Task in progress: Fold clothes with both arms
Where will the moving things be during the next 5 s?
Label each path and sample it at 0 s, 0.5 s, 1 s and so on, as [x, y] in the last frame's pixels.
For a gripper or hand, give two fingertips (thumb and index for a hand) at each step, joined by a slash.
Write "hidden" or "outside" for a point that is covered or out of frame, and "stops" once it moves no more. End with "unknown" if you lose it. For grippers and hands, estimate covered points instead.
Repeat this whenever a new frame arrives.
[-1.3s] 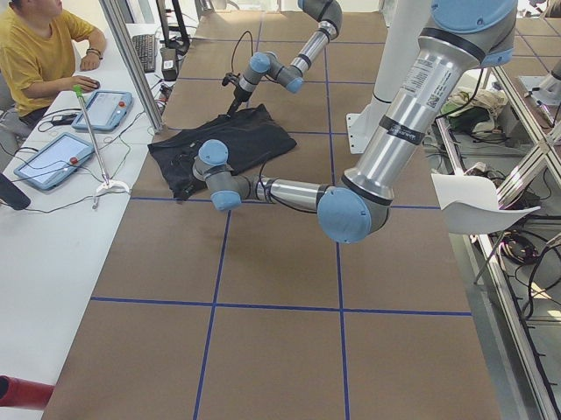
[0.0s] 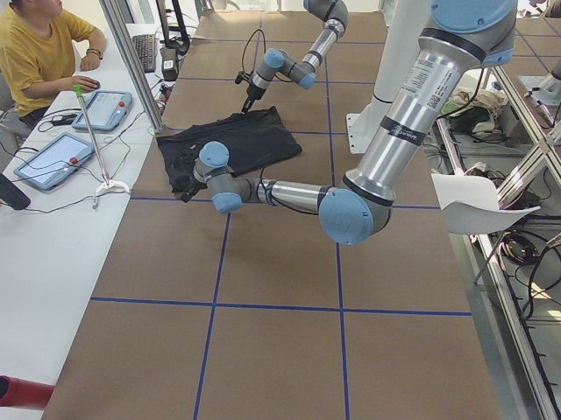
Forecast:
black shirt: [228, 147] [236, 145] [245, 144] [252, 143] stops
robot's right gripper: [241, 117]/[241, 117] [267, 115]/[267, 115] [275, 113]/[275, 113] [272, 110]/[273, 106] [282, 115]/[282, 103] [295, 119]/[292, 109] [303, 120]/[300, 112] [302, 117]/[301, 115] [301, 116]/[301, 116] [301, 117]/[301, 116] [303, 122]/[300, 112]

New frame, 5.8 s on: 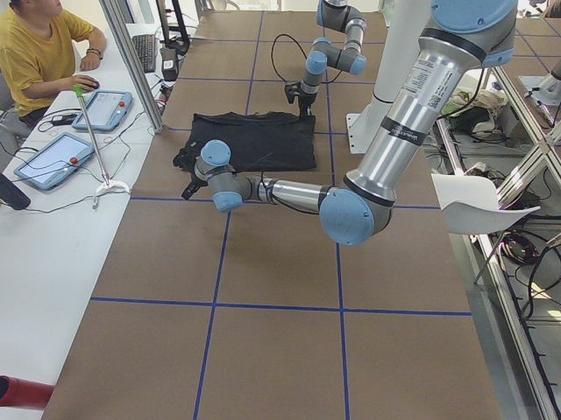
robot's left gripper: [188, 195]/[203, 179] [188, 195]/[203, 180] [188, 196]/[203, 180] [188, 195]/[203, 179] [190, 186]/[203, 169] [198, 178]/[210, 160] [199, 179]/[211, 161] [199, 180]/[211, 161] [199, 179]/[211, 161] [215, 173]/[225, 154] [268, 167]/[273, 146]
robot's right gripper: [301, 119]/[301, 117] [301, 117]/[301, 117] [303, 110]/[303, 110] [306, 110]/[305, 106] [288, 105]/[286, 93] [263, 114]/[263, 100] [246, 120]/[246, 106] [244, 118]/[243, 103] [242, 104]/[240, 89] [250, 91]/[249, 78] [275, 87]/[276, 77]

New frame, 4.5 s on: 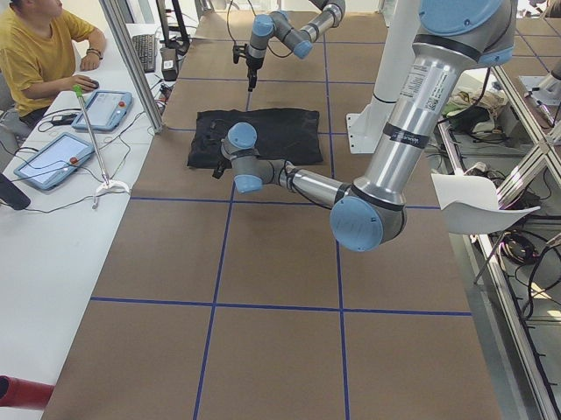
hand on the right: [82, 66]/[84, 71] [82, 66]/[84, 71] [82, 66]/[84, 71] [82, 65]/[85, 70] [83, 64]/[87, 68] [84, 62]/[88, 66] [101, 56]/[107, 58] [134, 46]/[143, 44] [143, 44]/[152, 41] stops
robot's left gripper: [216, 173]/[226, 154] [268, 167]/[273, 146] [306, 164]/[306, 143] [312, 158]/[307, 140] [316, 159]/[310, 142] [318, 161]/[312, 144] [318, 163]/[312, 146] [317, 162]/[313, 149] [315, 156]/[314, 154] stops
robot's right gripper: [250, 91]/[249, 78] [275, 87]/[276, 78] [288, 90]/[290, 84] [289, 90]/[291, 84] [289, 90]/[291, 84] [289, 90]/[291, 84] [289, 91]/[292, 84] [290, 91]/[292, 84] [293, 94]/[294, 88] [292, 104]/[295, 97] [288, 111]/[291, 104]

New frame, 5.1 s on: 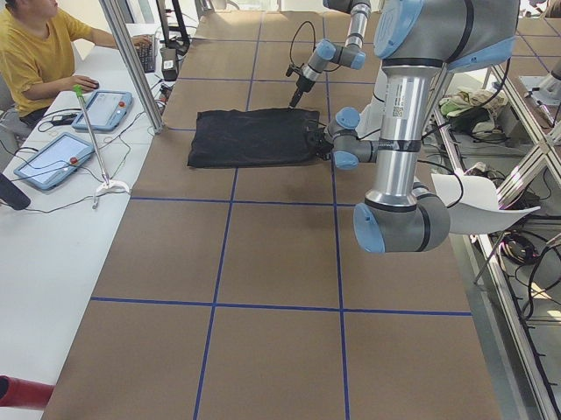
black shirt: [256, 138] [256, 138] [256, 138] [256, 138] [256, 137] [262, 133] [268, 128] [273, 122] [263, 121] [255, 121] [251, 121]
hand on the left: [91, 81]/[99, 86] [91, 81]/[99, 86] [89, 79]/[97, 83] [86, 76]/[94, 80] [83, 74]/[90, 77] [82, 73]/[89, 77] stops
hand on the right: [143, 45]/[152, 42] [142, 45]/[151, 43] [133, 47]/[141, 46] [123, 49]/[130, 50] [113, 51]/[119, 53] [98, 41]/[100, 39] [82, 30]/[81, 24] [67, 20]/[62, 10] [64, 17]/[58, 8] stops
robot's left gripper: [315, 153]/[315, 153] [315, 153]/[314, 153] [315, 153]/[314, 152] [315, 153]/[314, 153] [315, 152]/[315, 152] [322, 141]/[322, 140] [331, 129]/[331, 128] [314, 118]/[314, 118] [275, 114]/[275, 113] [241, 114]/[241, 114] [226, 123]/[226, 123]
robot's right gripper: [288, 111]/[290, 105] [285, 113]/[287, 108] [282, 115]/[284, 110] [282, 115]/[283, 111] [282, 112]/[282, 111] [301, 101]/[301, 101] [316, 95]/[315, 95] [307, 92]/[307, 92] [286, 93]/[286, 92] [265, 93]/[266, 92] [249, 97]/[249, 97]

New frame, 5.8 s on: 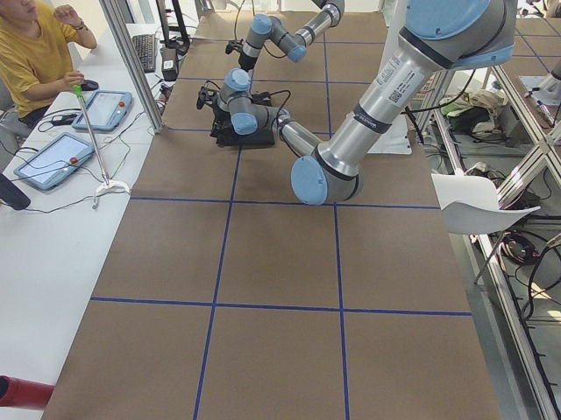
hand on the left: [77, 72]/[84, 77] [67, 43]/[77, 44] [58, 14]/[70, 12] [58, 8]/[71, 6] [63, 13]/[75, 13] [69, 18]/[80, 21] [70, 24]/[79, 28] [63, 25]/[72, 32] [60, 29]/[70, 37] [58, 34]/[67, 42] [54, 36]/[64, 45]
hand on the right: [60, 19]/[55, 14] [63, 17]/[59, 10] [66, 15]/[63, 6] [66, 15]/[61, 7] [63, 17]/[56, 10] [61, 19]/[52, 13] [58, 27]/[48, 23] [59, 26]/[49, 22] [58, 31]/[54, 32] [57, 35]/[58, 42] [56, 41]/[57, 46]
robot's left gripper: [212, 136]/[217, 119] [216, 146]/[223, 128] [216, 149]/[223, 131] [218, 152]/[224, 135] stops
robot's right gripper: [235, 90]/[240, 84] [248, 104]/[251, 94] [260, 115]/[258, 102] [259, 114]/[257, 103] [251, 110]/[249, 101] [243, 105]/[243, 104] [225, 100]/[225, 100] [236, 103]/[236, 103] [262, 116]/[262, 114] [263, 116]/[263, 116] [258, 121]/[258, 121]

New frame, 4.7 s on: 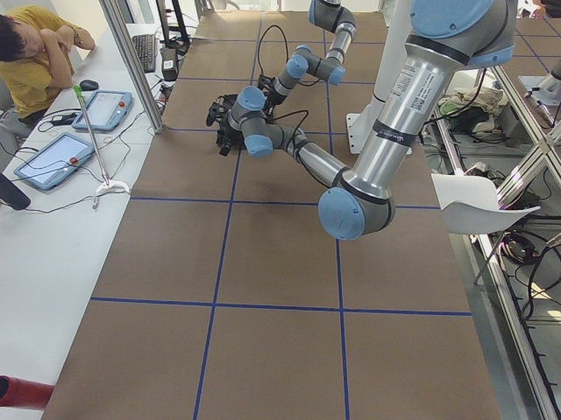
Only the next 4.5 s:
hand on the left: [57, 35]/[67, 44] [53, 37]/[63, 46] [49, 39]/[59, 48] [46, 40]/[56, 49] [46, 32]/[57, 38] [47, 25]/[57, 28] [47, 19]/[58, 19] stops
hand on the right: [57, 37]/[60, 45] [56, 43]/[56, 46] [55, 49]/[53, 48] [54, 54]/[50, 48] [53, 44]/[48, 38] [52, 34]/[47, 28] [51, 25]/[45, 19] [50, 23]/[42, 16] [48, 21]/[38, 14] [46, 19]/[33, 12]
robot's left gripper: [221, 153]/[228, 135] [222, 153]/[228, 135] [222, 153]/[228, 135] [222, 153]/[228, 134] [222, 151]/[229, 133] [225, 148]/[234, 131] [221, 155]/[234, 140] [219, 197]/[234, 179] [214, 252]/[232, 229] [234, 287]/[251, 261]
robot's right gripper: [261, 116]/[261, 116] [256, 120]/[256, 120] [242, 111]/[242, 111] [219, 106]/[219, 106] [207, 95]/[207, 95] [209, 80]/[210, 77] [235, 52]/[235, 43] [264, 26]/[264, 19] [282, 9]/[281, 2] [286, 4]/outside

